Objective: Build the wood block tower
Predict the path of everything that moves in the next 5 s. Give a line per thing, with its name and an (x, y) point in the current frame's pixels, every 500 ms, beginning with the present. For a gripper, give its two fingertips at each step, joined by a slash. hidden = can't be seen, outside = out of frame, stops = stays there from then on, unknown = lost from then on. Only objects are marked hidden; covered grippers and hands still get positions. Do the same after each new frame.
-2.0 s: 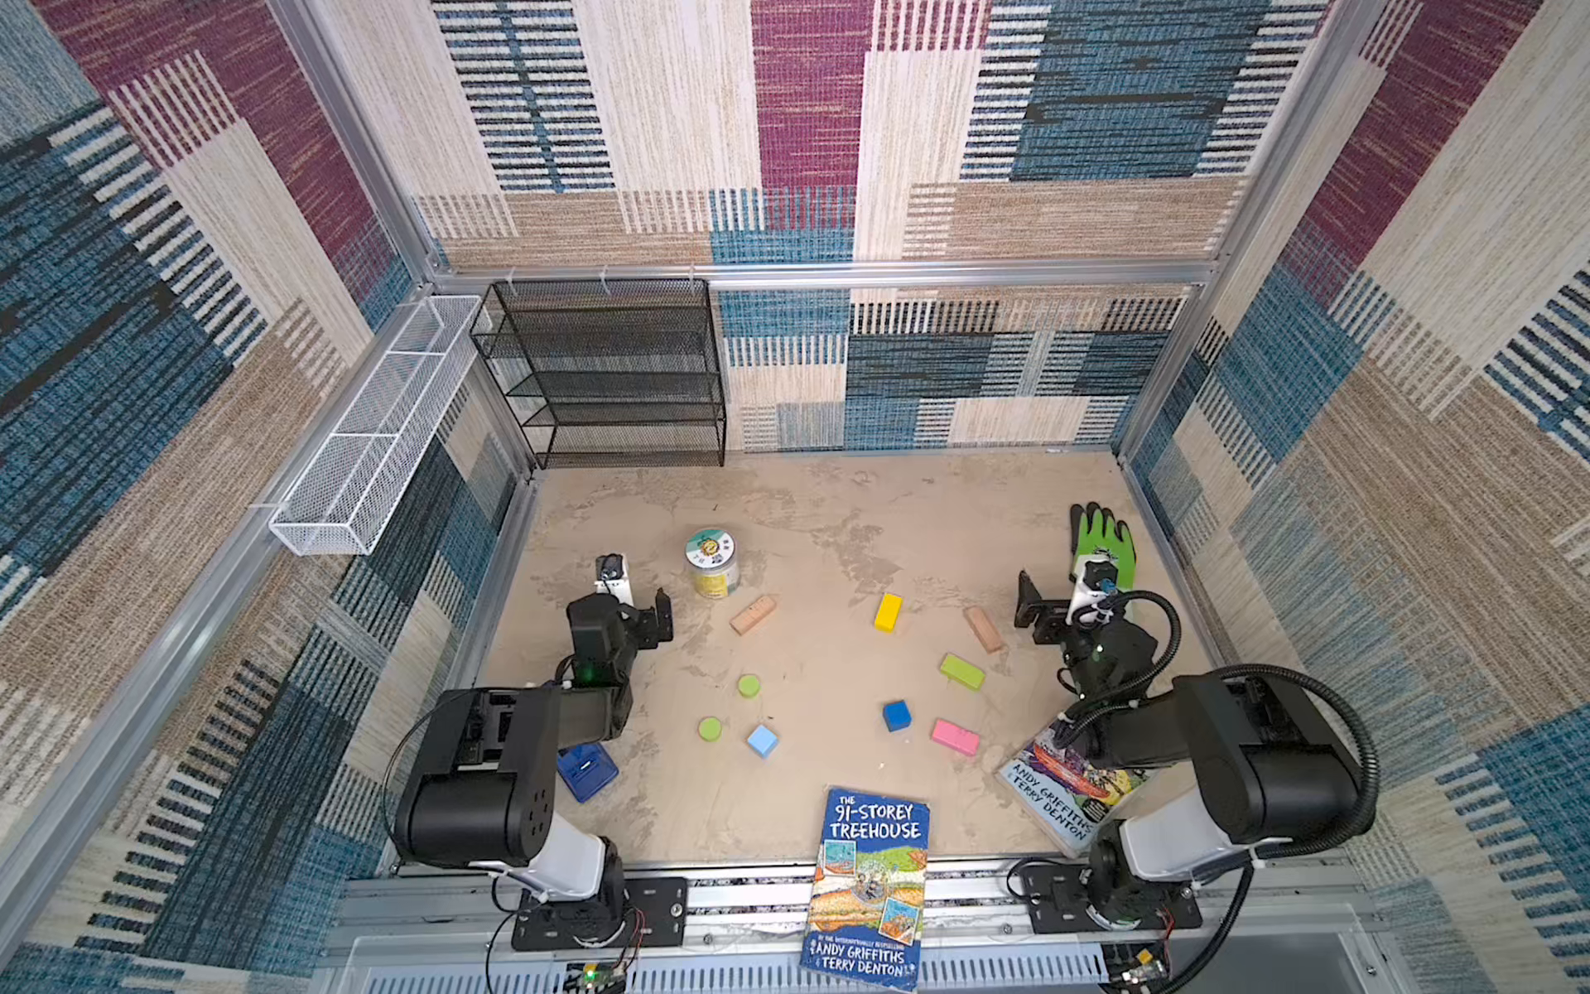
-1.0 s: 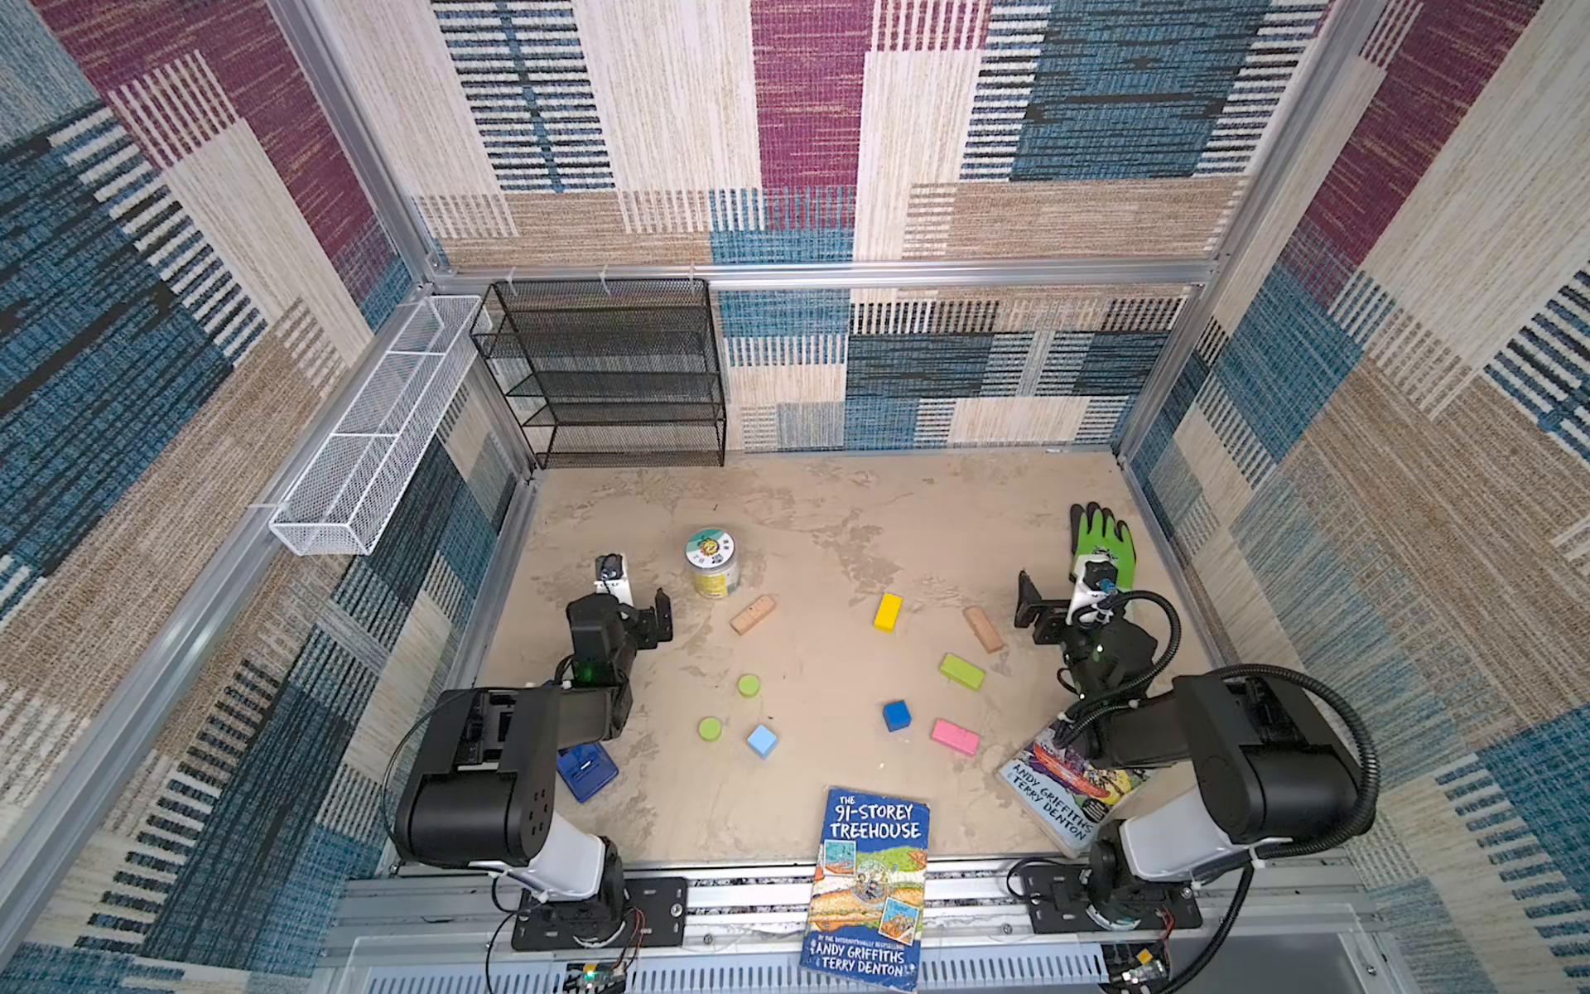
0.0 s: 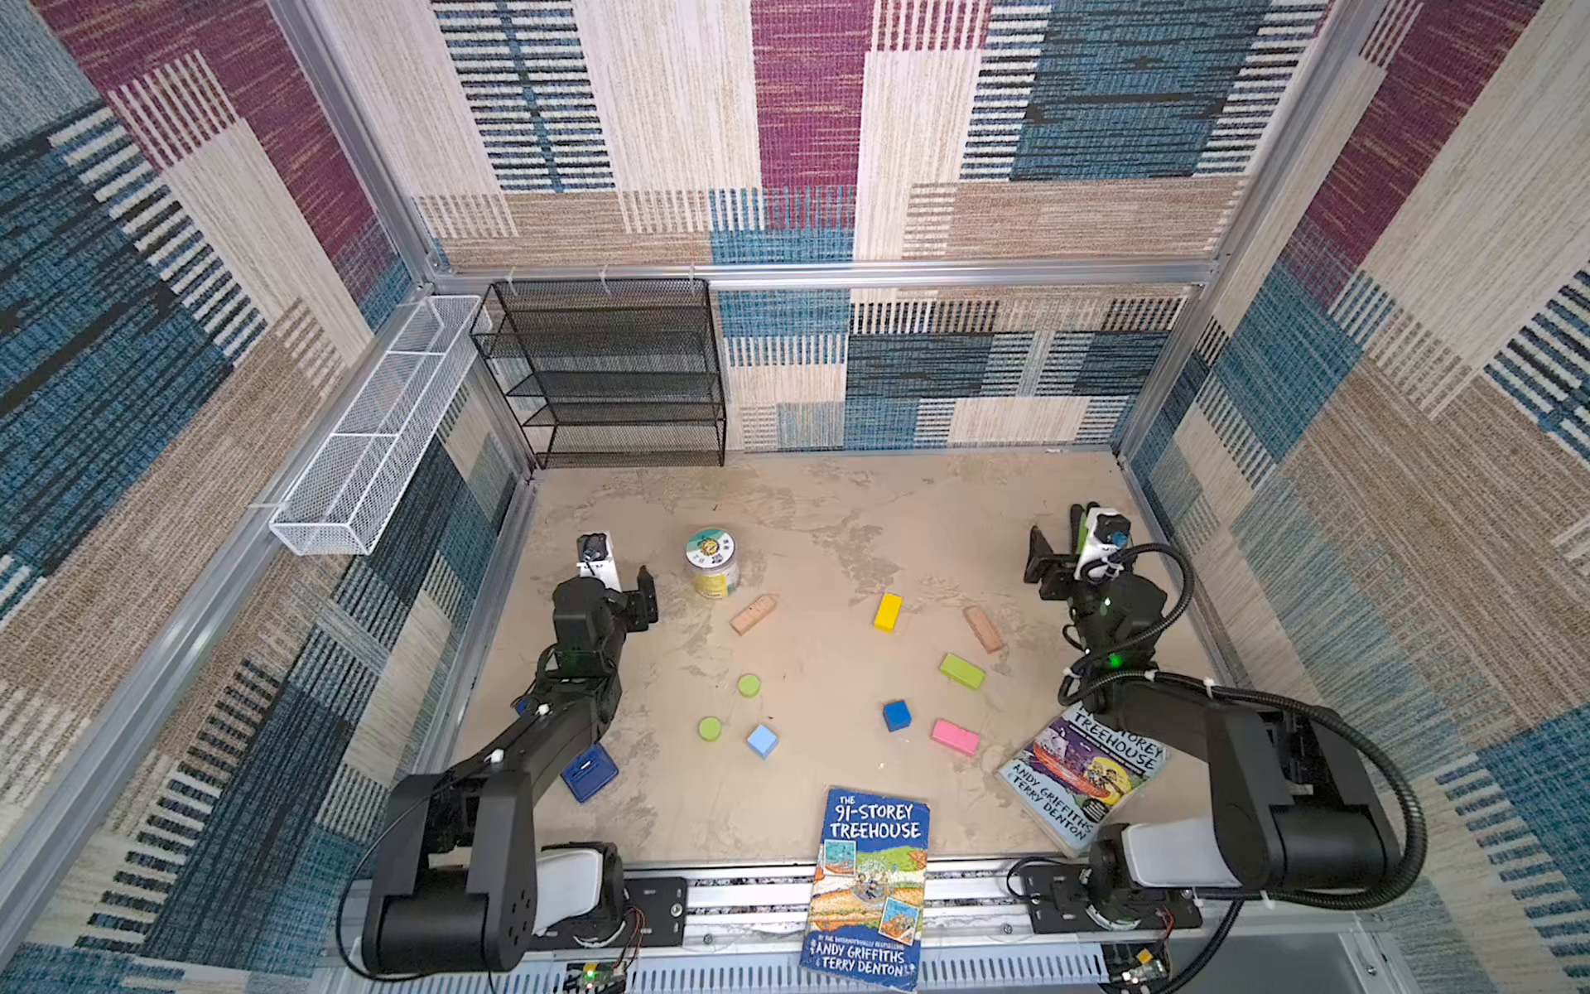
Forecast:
plain wooden block: (984, 626) (984, 626) (984, 626) (984, 626) hidden hidden hidden hidden hidden hidden (850, 611)
robot's left gripper: (590, 576)/(643, 571) (647, 527)/(703, 533) (728, 567)/(778, 578) (729, 574)/(779, 586) (726, 574)/(777, 586) (722, 575)/(773, 586) (712, 576)/(764, 587) stops
robot's right gripper: (1035, 531)/(1094, 532) (1012, 543)/(1060, 547) (967, 597)/(1013, 599) (958, 629)/(1002, 631) (968, 632)/(988, 632) (953, 614)/(966, 613) (853, 603)/(865, 599) (822, 626)/(834, 621) (817, 634)/(851, 620) (828, 635)/(855, 624) (840, 635)/(868, 624)

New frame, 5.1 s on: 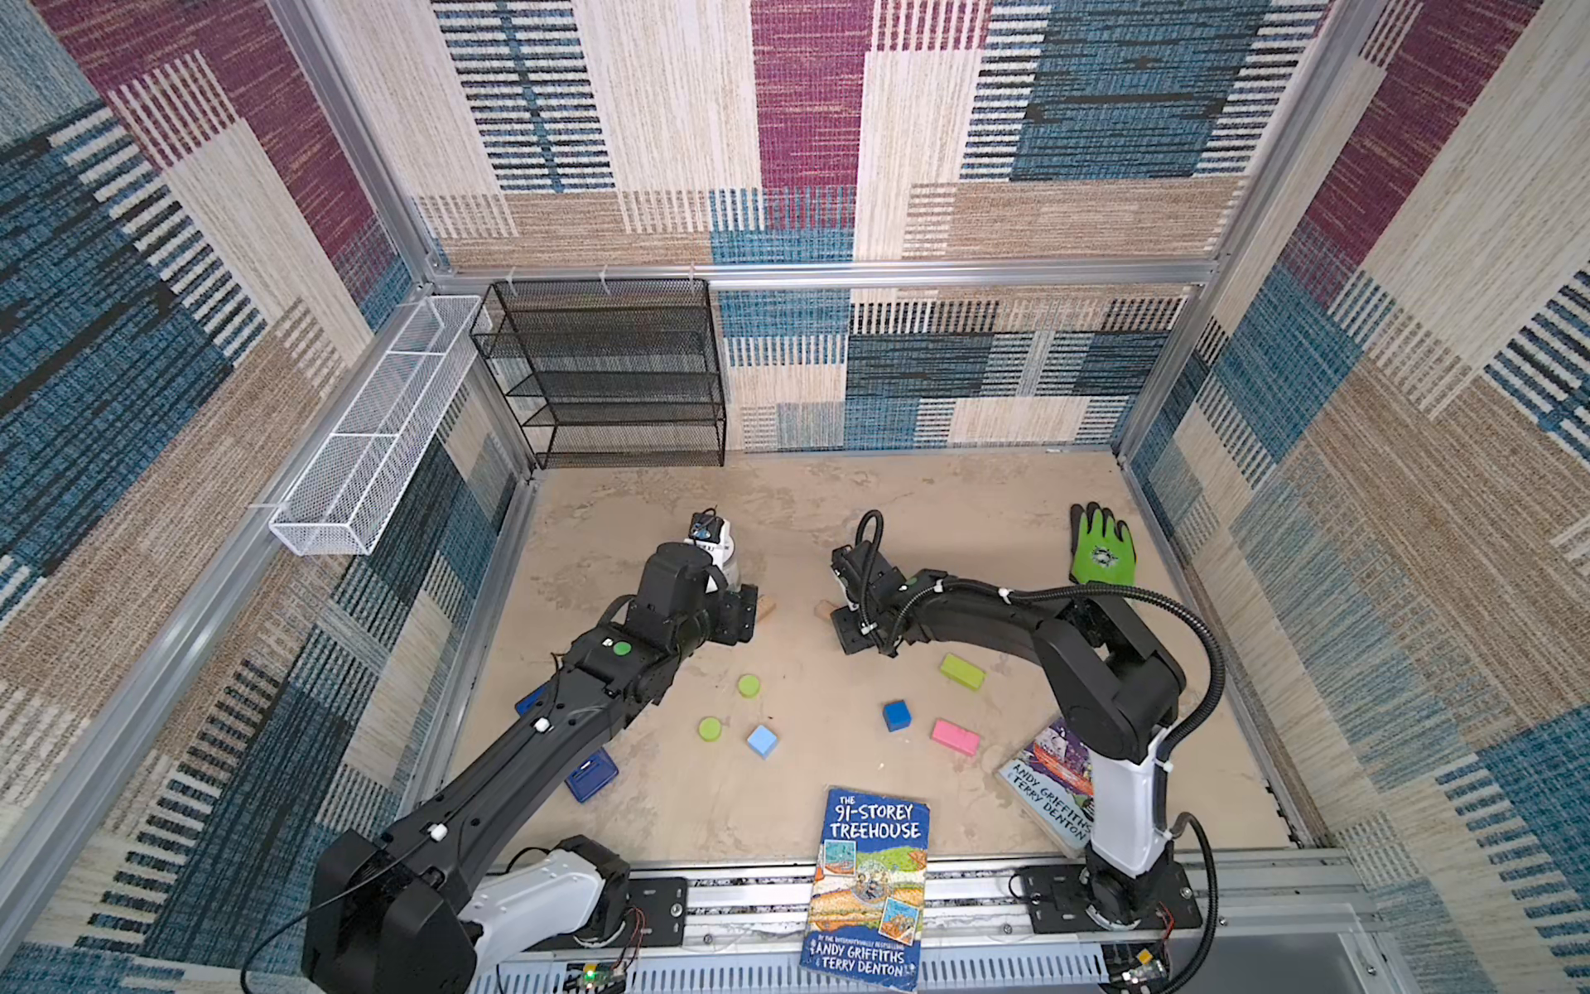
robot's left gripper: (702, 580)/(755, 591) (700, 581)/(754, 592) (700, 582)/(754, 593) (700, 582)/(754, 593) (709, 587)/(759, 602) (715, 612)/(759, 630) (729, 605)/(768, 623) (741, 594)/(778, 613) (747, 598)/(782, 615) (749, 605)/(779, 619) (760, 616)/(770, 620)
robot's right gripper: (841, 635)/(870, 623) (853, 624)/(879, 616) (855, 621)/(877, 614) (853, 625)/(881, 617) (853, 600)/(887, 592) (859, 573)/(896, 563) (866, 571)/(903, 561) (869, 575)/(906, 565) stops

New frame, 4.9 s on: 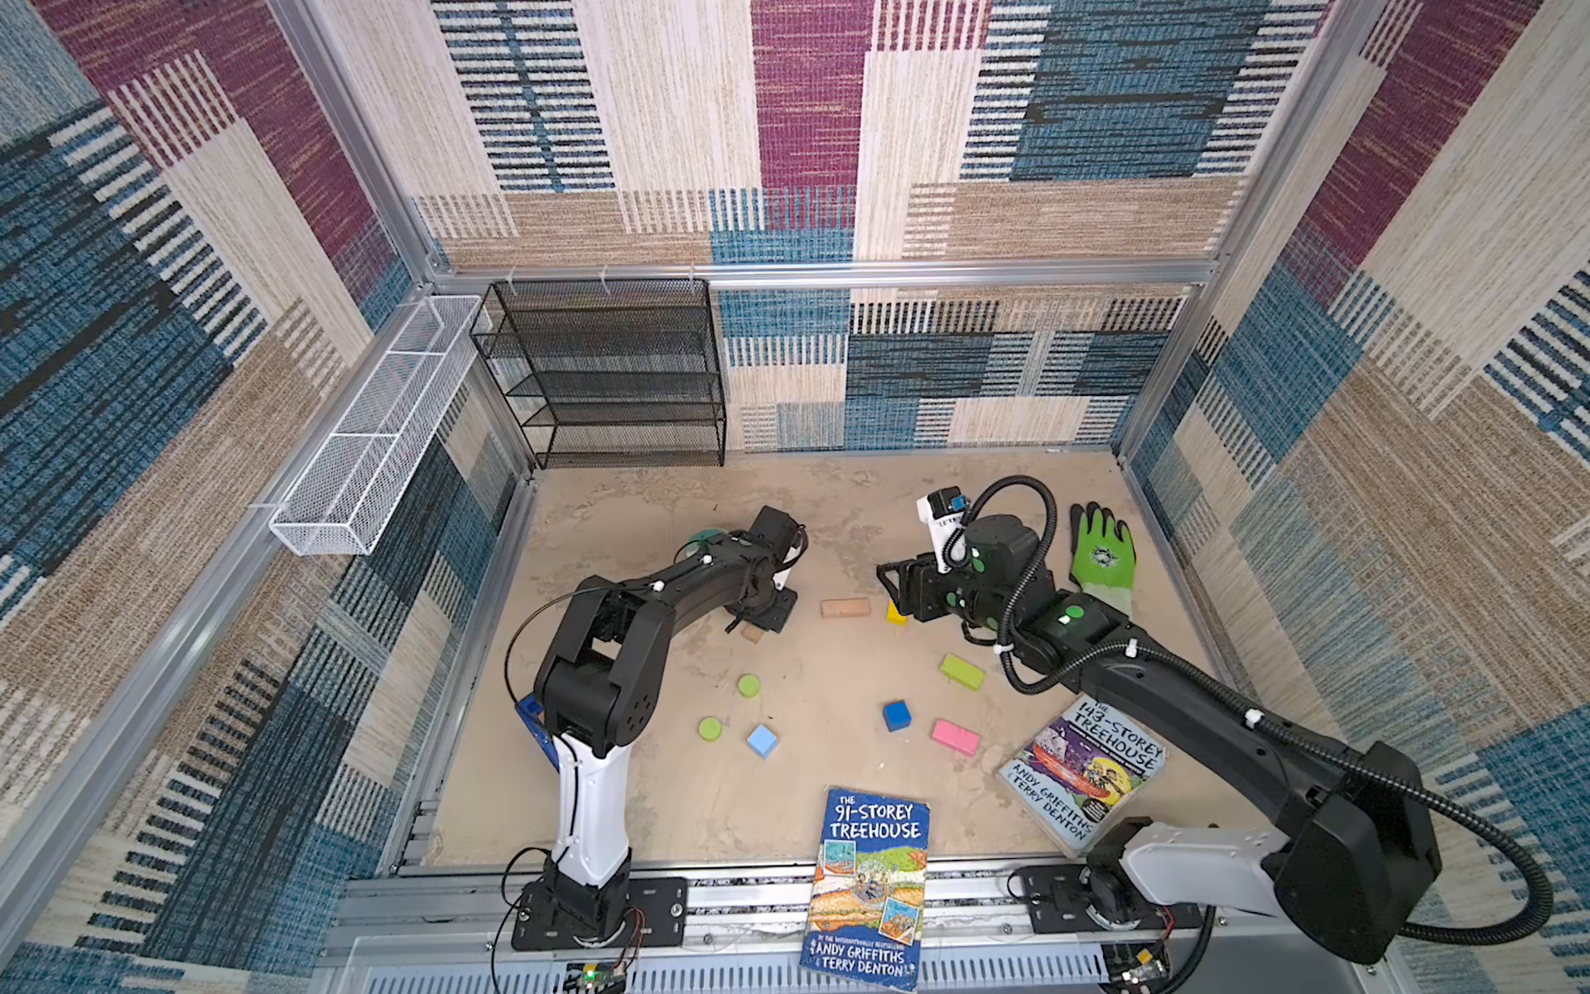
plain wooden block: (760, 624) (789, 636) hidden hidden hidden hidden (860, 654) stops
robot's left gripper: (761, 614)/(770, 618) (782, 622)/(794, 630) (842, 642)/(851, 654) (863, 646)/(870, 659) (861, 636)/(878, 670) (856, 598)/(884, 654) (804, 610)/(836, 659) (758, 612)/(795, 626) (772, 629)/(805, 635) stops
robot's right gripper: (878, 571)/(916, 561) (892, 566)/(931, 558) (923, 550)/(961, 545) (933, 556)/(972, 551) (932, 558)/(970, 553) (935, 546)/(974, 541) (933, 577)/(954, 575) (890, 653)/(899, 652) (887, 680)/(891, 680) (872, 674)/(874, 674) (846, 666)/(847, 666)

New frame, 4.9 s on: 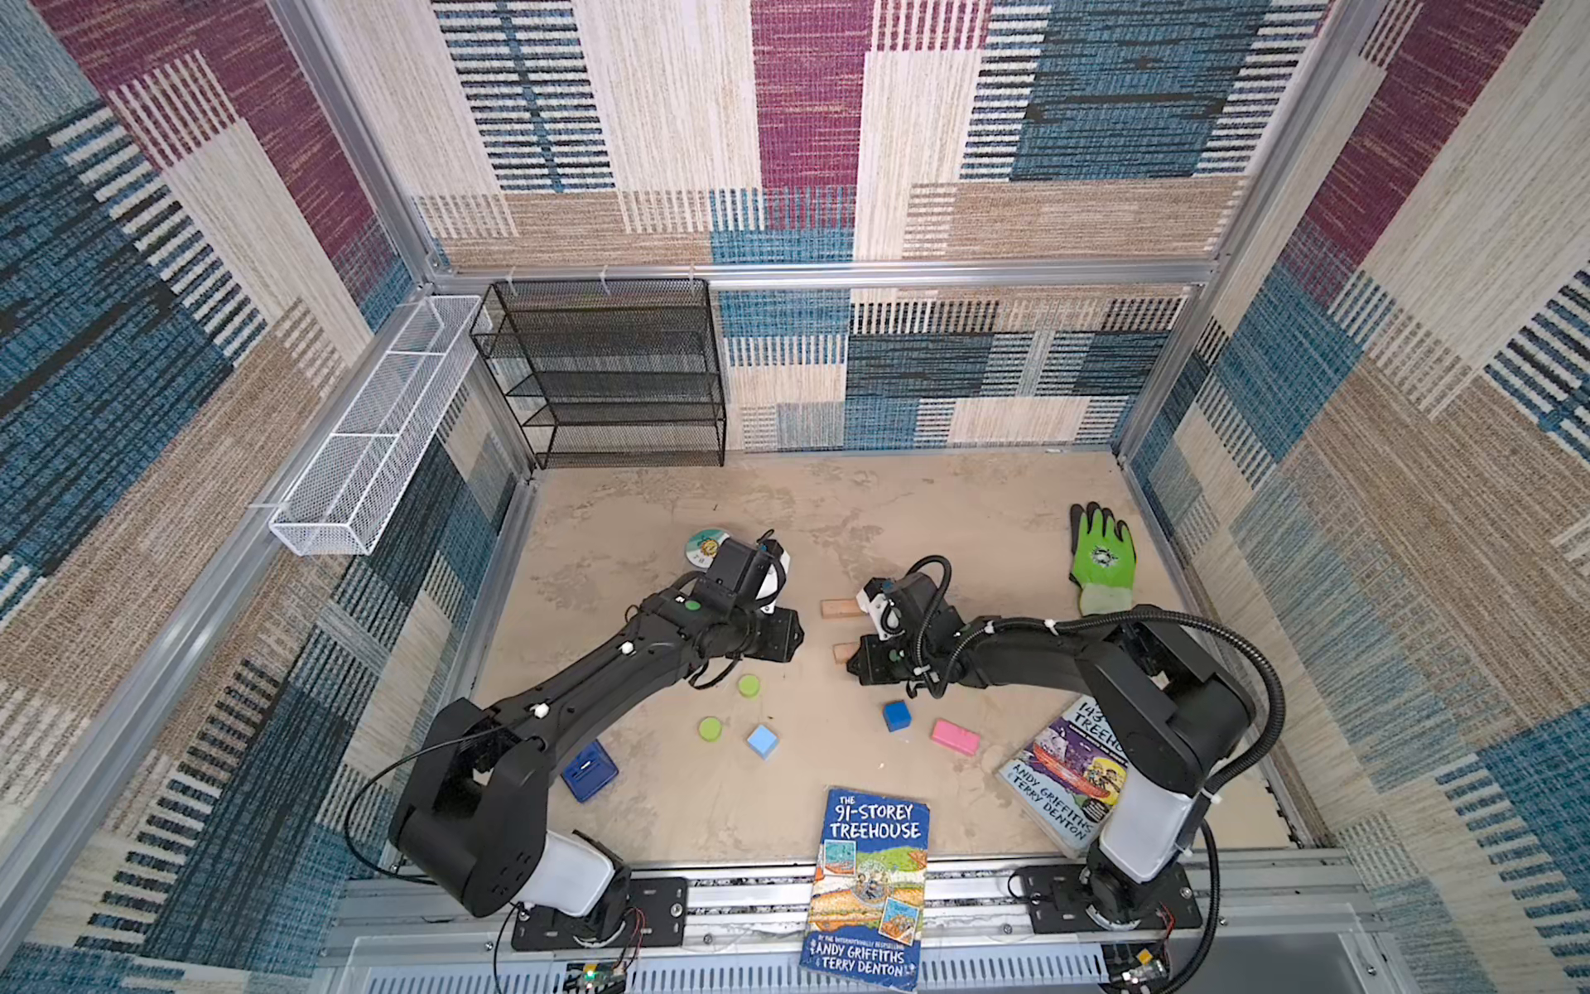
robot's left gripper: (778, 634)/(802, 638) (778, 635)/(804, 638) (794, 627)/(831, 635) (809, 631)/(841, 641) (813, 635)/(841, 644) (820, 637)/(837, 643) (824, 634)/(838, 638) (827, 629)/(841, 633) stops
robot's right gripper: (849, 668)/(850, 668) (846, 660)/(847, 660) (864, 664)/(878, 663) (879, 661)/(901, 661) (871, 661)/(885, 661) (865, 653)/(874, 653) (862, 649)/(870, 649) (865, 645)/(871, 646) (865, 637)/(870, 637) stops

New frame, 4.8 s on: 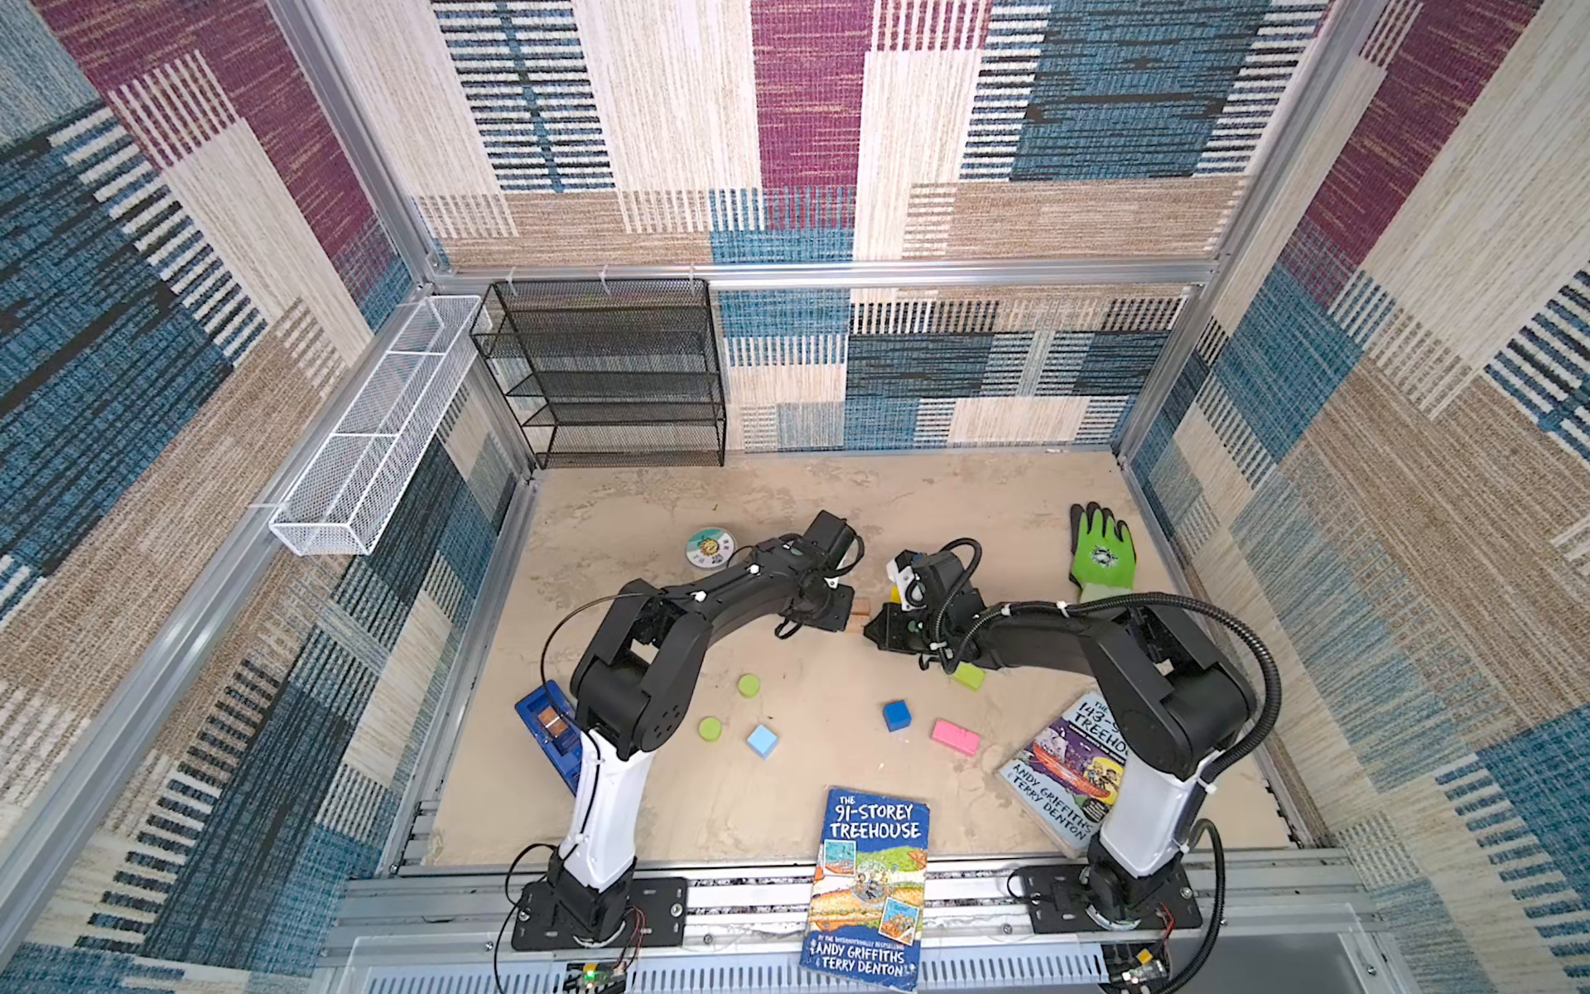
robot's left gripper: (825, 619)/(840, 622) (825, 618)/(841, 621) (823, 618)/(846, 623) (817, 626)/(851, 634) (808, 627)/(833, 632) (830, 661)/(831, 661) (840, 645)/(841, 645) (838, 635)/(839, 635) stops

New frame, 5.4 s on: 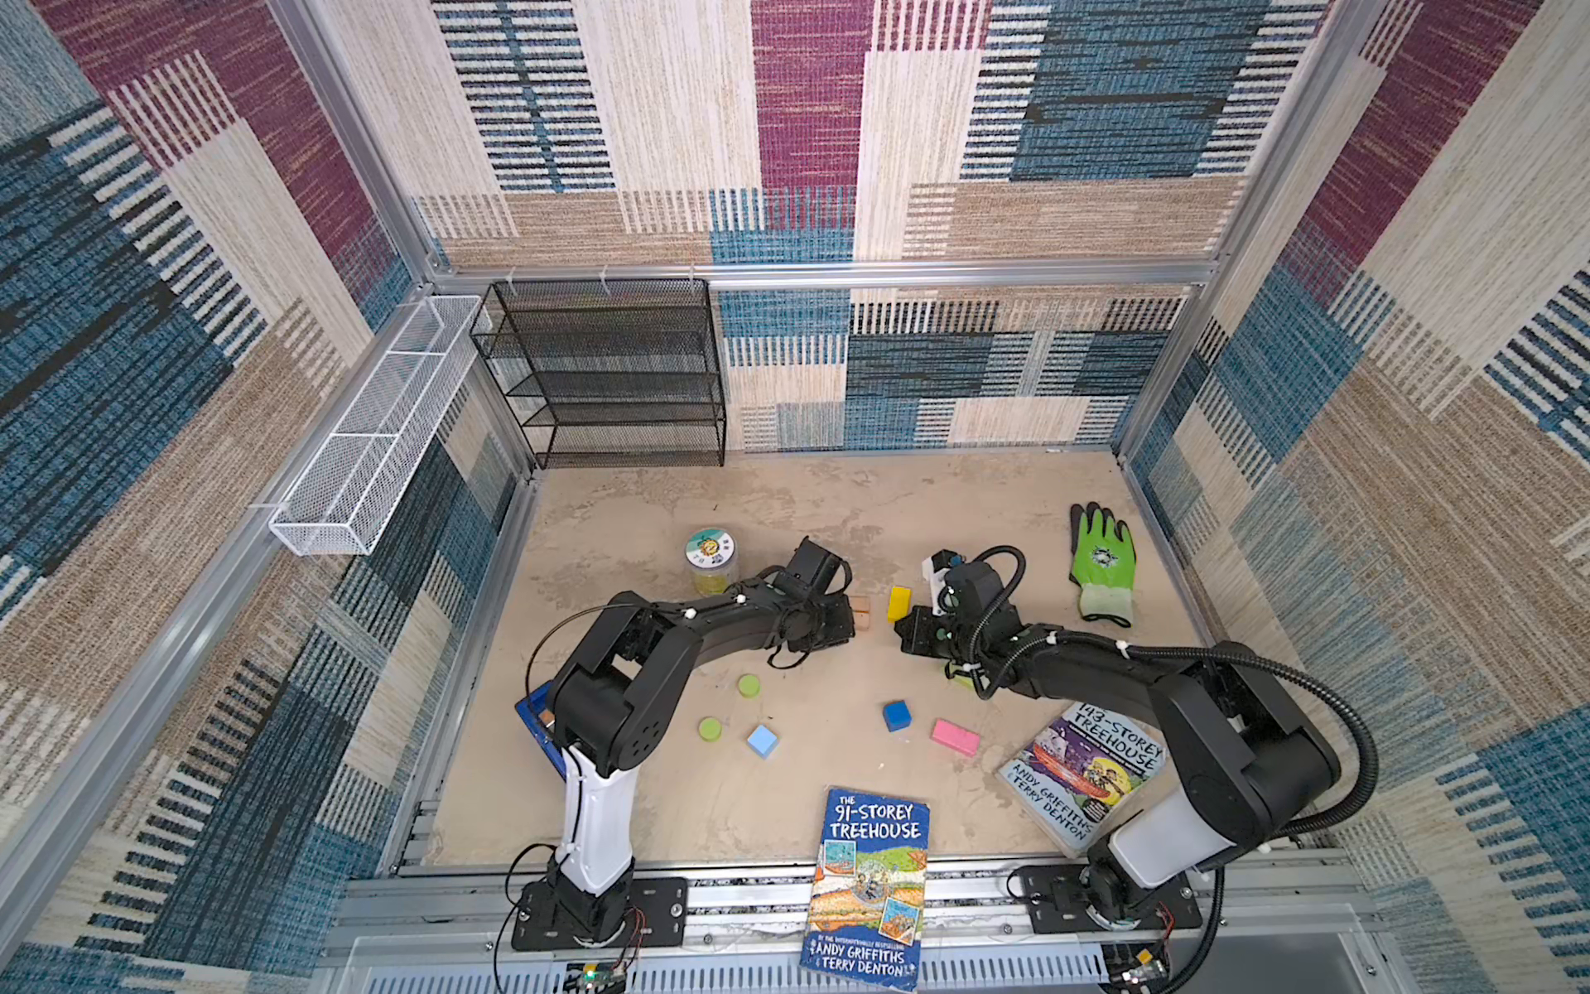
robot's left gripper: (841, 635)/(851, 632) (843, 634)/(856, 630) (844, 633)/(861, 628) (843, 634)/(861, 628) (832, 634)/(852, 628) (787, 549)/(817, 547) (735, 566)/(766, 564) (742, 571)/(772, 569) stops
robot's right gripper: (896, 626)/(897, 627) (896, 628)/(898, 628) (897, 627)/(898, 628) (897, 626)/(898, 626) (900, 620)/(901, 620) (919, 621)/(921, 622) (928, 645)/(964, 654) (931, 633)/(992, 642) (924, 660)/(981, 667) (930, 670)/(969, 677) (928, 673)/(957, 678)

